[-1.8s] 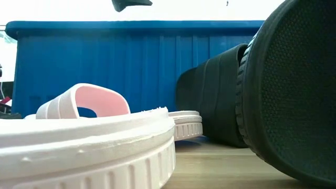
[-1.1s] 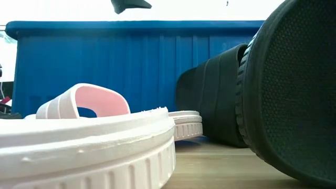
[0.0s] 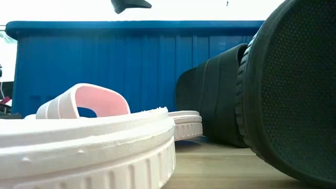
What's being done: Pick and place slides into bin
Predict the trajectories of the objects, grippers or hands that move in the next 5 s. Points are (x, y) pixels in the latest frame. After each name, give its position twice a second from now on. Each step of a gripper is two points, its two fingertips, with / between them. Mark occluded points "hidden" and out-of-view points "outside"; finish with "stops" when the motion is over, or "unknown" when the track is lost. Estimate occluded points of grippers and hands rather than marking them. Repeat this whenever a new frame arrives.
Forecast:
black slide sandal: hidden hidden hidden hidden hidden hidden hidden hidden (265, 2) (257, 1) hidden

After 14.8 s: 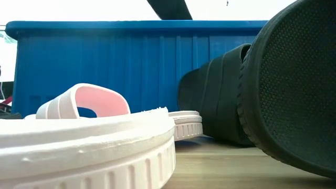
black slide sandal: (169, 6) (175, 5) (182, 5) (186, 4) (187, 3) (187, 3) (187, 2) (186, 3) stops

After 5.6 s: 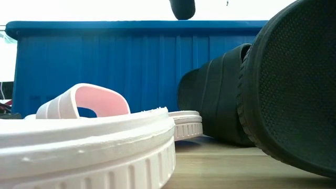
black slide sandal: (182, 2) (162, 3) (143, 5) (142, 7) (142, 7) (143, 7) (143, 7) (141, 10) stops
right gripper: outside outside (153, 0)/(149, 0) (152, 4)/(148, 1) (152, 6)/(148, 1) (152, 6)/(148, 2) (152, 6)/(148, 2) (152, 13)/(148, 7) (151, 13)/(147, 7) (151, 14)/(147, 8) (151, 16)/(148, 10)

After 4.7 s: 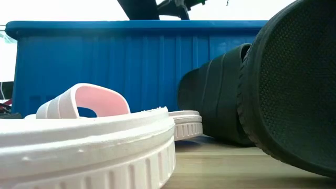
black slide sandal: (139, 11) (139, 12) (143, 8) (146, 7) (147, 8) (143, 7) (138, 7) (135, 6) hidden hidden (65, 4)
right gripper: (151, 14)/(147, 8) (152, 17)/(148, 11) (156, 8)/(152, 3) (159, 7)/(154, 2) (160, 8)/(156, 3) outside outside outside outside outside outside

